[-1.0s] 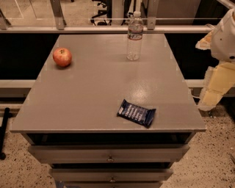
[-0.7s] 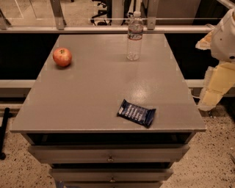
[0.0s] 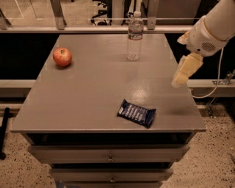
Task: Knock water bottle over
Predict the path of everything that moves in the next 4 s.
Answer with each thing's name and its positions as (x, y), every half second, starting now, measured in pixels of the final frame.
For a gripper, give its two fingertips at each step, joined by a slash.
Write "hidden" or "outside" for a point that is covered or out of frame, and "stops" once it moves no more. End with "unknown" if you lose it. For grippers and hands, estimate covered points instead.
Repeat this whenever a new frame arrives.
clear plastic water bottle: (135, 37) (135, 37) (135, 37) (135, 37) (135, 37) (122, 44) (110, 51) (103, 55) (105, 55)
robot gripper: (176, 85)/(178, 41) (160, 73)/(167, 35) (152, 64)/(163, 32) (144, 59)/(155, 31) (133, 56)/(141, 30) (132, 57)/(139, 30) (131, 57)/(136, 31) (130, 58)/(134, 31) (131, 60)/(135, 32)

